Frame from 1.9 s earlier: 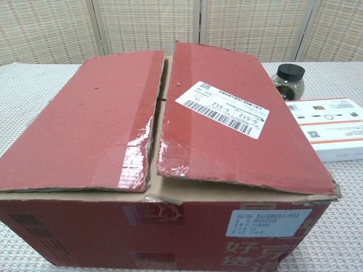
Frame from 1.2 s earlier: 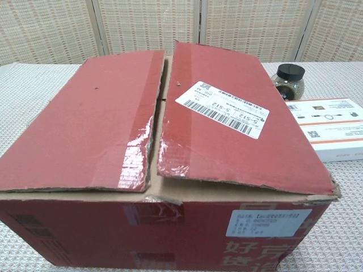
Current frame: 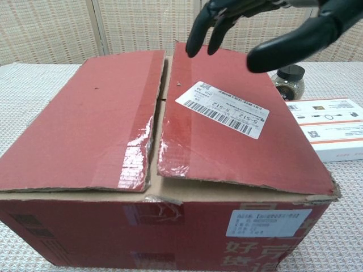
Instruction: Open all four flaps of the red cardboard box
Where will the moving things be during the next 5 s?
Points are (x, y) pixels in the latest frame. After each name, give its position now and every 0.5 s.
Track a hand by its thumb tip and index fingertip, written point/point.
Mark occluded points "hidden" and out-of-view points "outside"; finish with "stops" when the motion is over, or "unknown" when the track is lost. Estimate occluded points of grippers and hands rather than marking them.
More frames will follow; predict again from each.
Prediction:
left robot hand: outside outside outside outside outside outside outside (1, 82)/(41, 14) (39, 33)/(126, 41) (110, 92)/(172, 91) (131, 124)/(167, 120)
right robot hand: (250, 62)/(191, 55) (150, 103)/(134, 89) (136, 126)/(139, 109) (151, 119)/(172, 106) (197, 56)/(228, 61) outside outside outside outside outside outside

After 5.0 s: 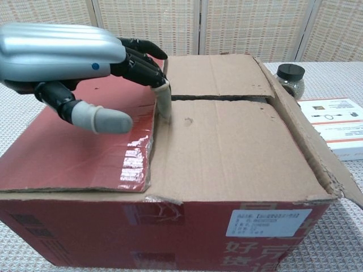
red cardboard box: (169, 158) (158, 159) stops
left robot hand: (131, 124)/(167, 120) (111, 103)/(141, 104) (97, 32)/(88, 14) outside outside (0, 49)/(17, 1) (0, 55)/(29, 5) (0, 60)/(28, 10) (0, 60)/(27, 10) (0, 58)/(24, 8) (0, 56)/(22, 5)
right robot hand: outside outside outside outside outside (345, 96)/(305, 22) (267, 98)/(220, 20) (230, 105)/(191, 32) (220, 88)/(190, 23) (235, 28)/(207, 4) outside

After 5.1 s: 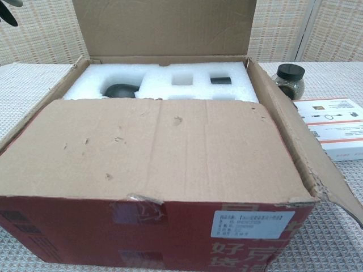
left robot hand: (0, 56)/(22, 5) (0, 58)/(20, 7) (0, 60)/(31, 9) (1, 63)/(35, 11) (3, 66)/(37, 14) (1, 69)/(34, 18) (0, 65)/(32, 14) outside outside (0, 40)/(12, 0) outside
right robot hand: outside outside (287, 20)/(261, 0) (289, 18)/(236, 41) (268, 49)/(218, 71) (248, 70)/(207, 88) (329, 20)/(208, 49) outside outside (301, 38)/(281, 0) (351, 48)/(294, 19)

